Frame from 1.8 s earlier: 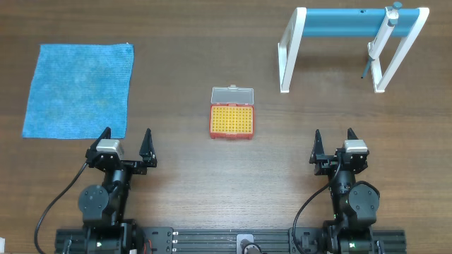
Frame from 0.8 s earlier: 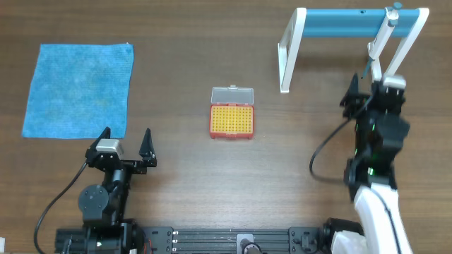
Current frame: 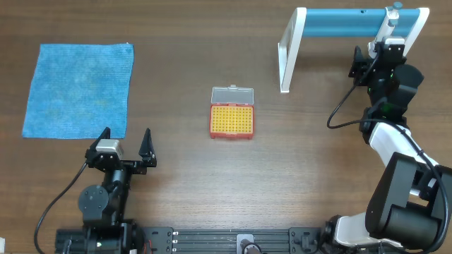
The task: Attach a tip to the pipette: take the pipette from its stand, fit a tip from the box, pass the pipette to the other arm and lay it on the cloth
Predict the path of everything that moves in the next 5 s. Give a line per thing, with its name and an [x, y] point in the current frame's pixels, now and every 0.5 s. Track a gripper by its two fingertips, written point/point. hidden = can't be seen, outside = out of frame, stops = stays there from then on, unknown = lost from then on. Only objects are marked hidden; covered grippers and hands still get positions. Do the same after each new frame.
white and blue pipette: [381, 38] [379, 38] [380, 36] [331, 60] [259, 86] [231, 92] stops
robot's right gripper: [358, 46]/[386, 46] [364, 45]/[379, 45] [371, 43]/[375, 43] [369, 40]/[374, 40] [236, 91]/[238, 89] [218, 97]/[220, 95] [221, 97]/[224, 94] [222, 96]/[225, 94] [222, 97]/[225, 95] [223, 99]/[225, 96] [225, 91]/[228, 88]

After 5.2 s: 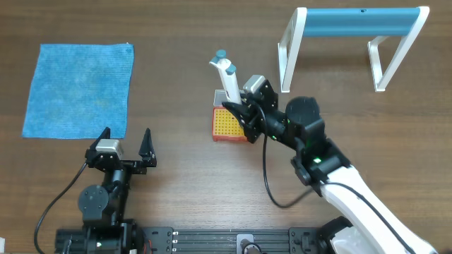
white and blue pipette: [232, 90] [226, 110] [225, 105] [222, 111] [205, 114] [181, 110] [98, 78] [64, 68] [76, 75] [82, 77] [76, 79]
yellow pipette tip: hidden [242, 173] [237, 171] [234, 179] [224, 178] [207, 167] hidden hidden hidden hidden hidden
robot's left gripper: [110, 128]/[147, 129] [110, 128]/[147, 129] [156, 131]/[154, 135] [204, 95]/[201, 114] [228, 96]/[228, 100] [199, 87]/[201, 85] [70, 56]/[76, 53] [58, 55]/[64, 55] [77, 58]/[83, 59] [81, 63]/[86, 63] [51, 54]/[86, 55]
robot's right gripper: [224, 100]/[227, 97] [221, 132]/[223, 130] [218, 127]/[219, 125] [216, 129]/[217, 127] [214, 144]/[215, 142] [257, 126]/[273, 121] [287, 108]/[310, 108] [282, 104]/[305, 105] [282, 101]/[305, 102] stops

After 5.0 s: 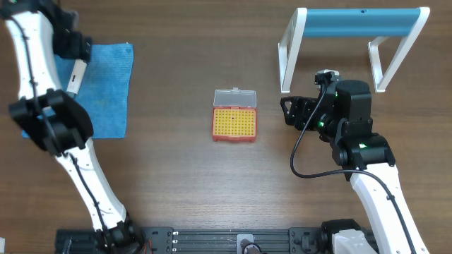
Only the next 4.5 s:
robot's left gripper: [51, 54]/[86, 55] [21, 86]/[71, 79] [80, 154]/[125, 150] [97, 151]/[140, 155] [99, 116]/[144, 123] [111, 128]/[149, 130] stops
robot's right gripper: [282, 100]/[304, 102] [293, 112]/[319, 109] [298, 146]/[325, 141] [299, 164]/[325, 159] [299, 164]/[325, 159] [299, 164]/[325, 159] [298, 164]/[326, 159] [317, 131]/[353, 130] stops

